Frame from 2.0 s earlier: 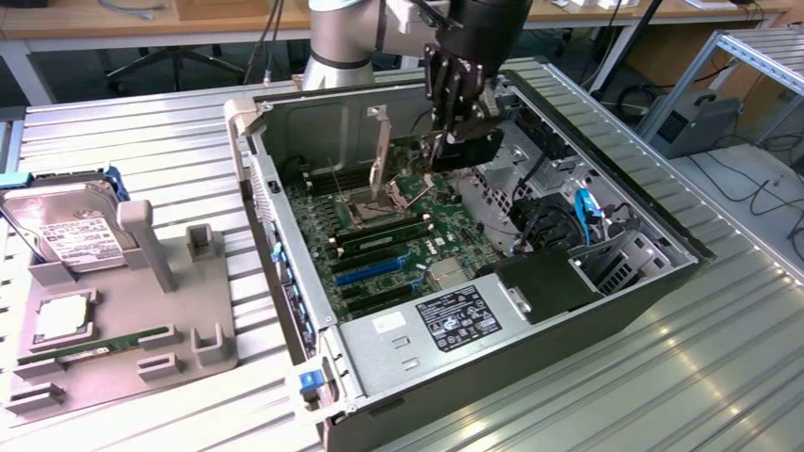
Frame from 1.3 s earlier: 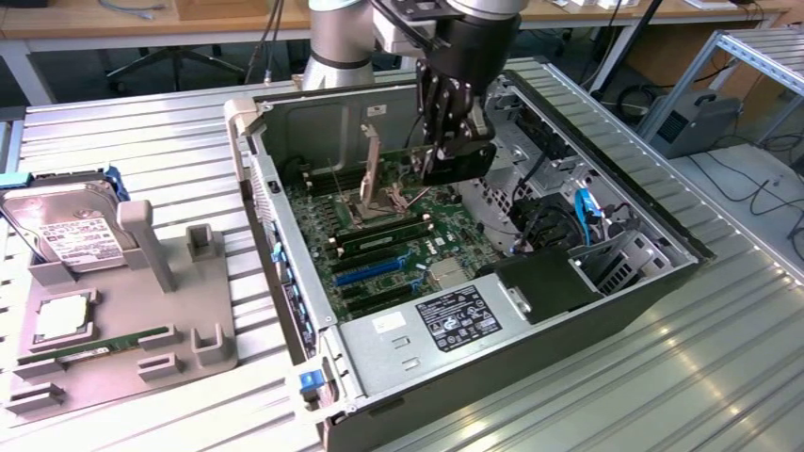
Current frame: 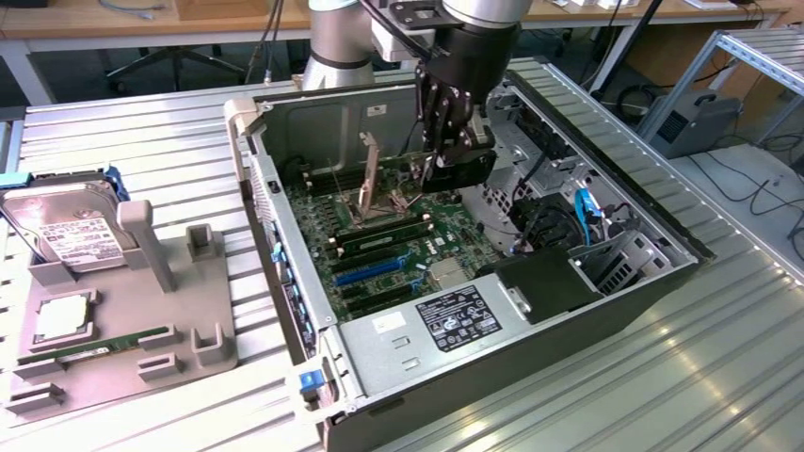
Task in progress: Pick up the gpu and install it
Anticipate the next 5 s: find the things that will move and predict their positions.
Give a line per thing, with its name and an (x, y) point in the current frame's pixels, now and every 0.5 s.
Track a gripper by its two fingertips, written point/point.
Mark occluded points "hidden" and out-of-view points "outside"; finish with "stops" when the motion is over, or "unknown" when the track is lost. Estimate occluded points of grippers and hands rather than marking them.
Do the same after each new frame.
graphics card with metal bracket: (427, 175) (426, 177) (426, 180) (426, 182) (425, 184) (424, 186) (423, 188) (423, 191) (422, 194) stops
gripper: (429, 165)/(435, 175) (429, 167)/(435, 178) (429, 169)/(435, 180) (428, 171)/(435, 182) (428, 174)/(434, 185) (427, 176)/(433, 187) (426, 178)/(433, 189) (426, 181)/(432, 192) (424, 184)/(430, 195) stops

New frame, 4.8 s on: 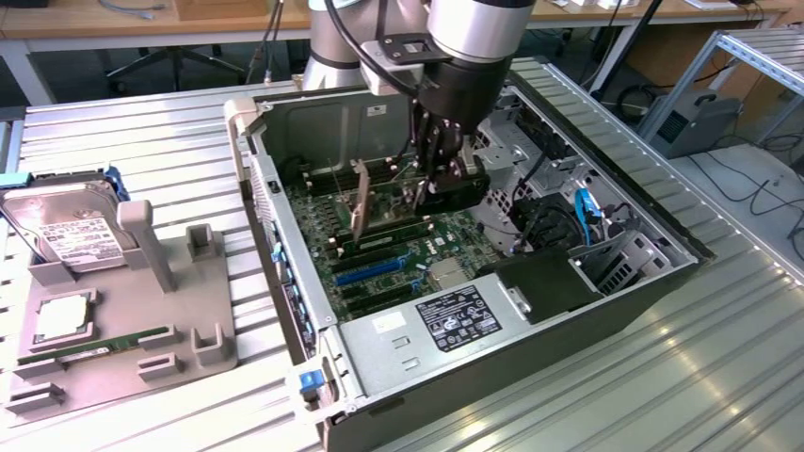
graphics card with metal bracket: (421, 198) (419, 201) (417, 204) (416, 206) (415, 207) (413, 208) (413, 209) stops
gripper: (422, 188)/(428, 199) (421, 191)/(427, 202) (420, 193)/(425, 204) (418, 195)/(423, 206) (415, 197)/(420, 208) (415, 198)/(420, 209) (414, 199)/(419, 211) (414, 200)/(419, 212) stops

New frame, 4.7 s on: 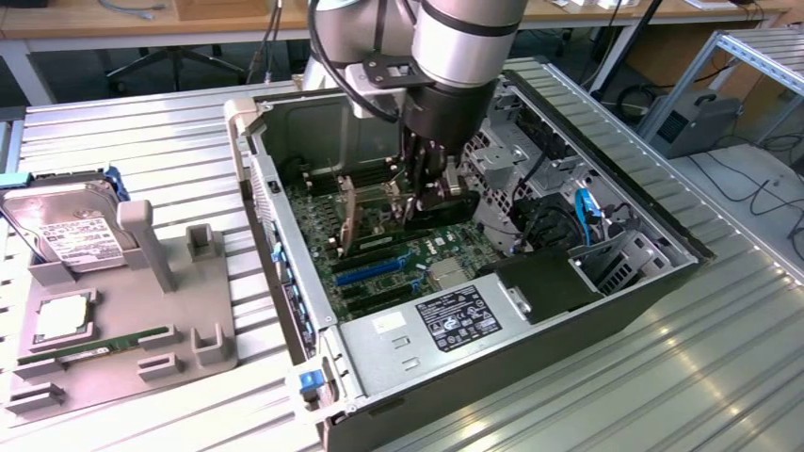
graphics card with metal bracket: (411, 212) (408, 215) (405, 217) (403, 218) (402, 218) (402, 218) (402, 219) (399, 222) (396, 223) (393, 226) (391, 229)
gripper: (412, 204)/(417, 215) (410, 206)/(415, 218) (405, 208)/(410, 220) (403, 209)/(408, 221) (402, 210)/(408, 222) (402, 211)/(407, 222) (402, 211)/(407, 223) (399, 213)/(404, 225) (394, 216)/(400, 228) stops

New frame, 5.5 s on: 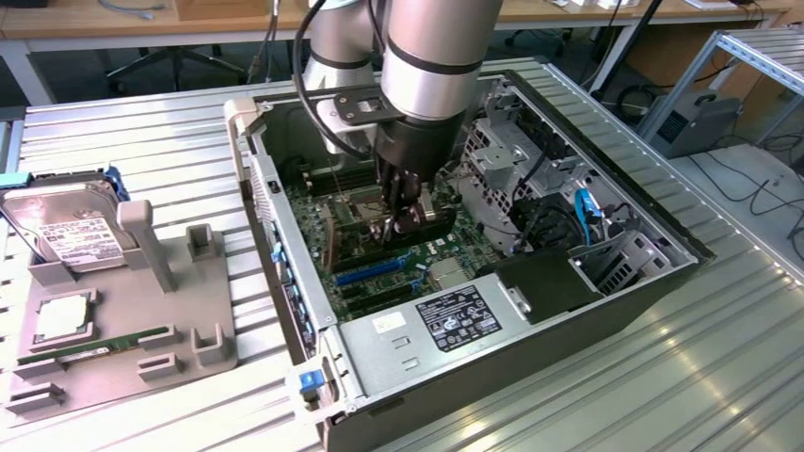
graphics card with metal bracket: (391, 231) (389, 233) (388, 236) (386, 239) (383, 242) (381, 244) (378, 246) (376, 248) stops
gripper: (390, 225)/(396, 236) (390, 227)/(395, 238) (388, 229)/(393, 241) (385, 231)/(390, 243) (382, 233)/(387, 245) (378, 236)/(383, 247) (375, 238)/(380, 250) (373, 240)/(377, 252) stops

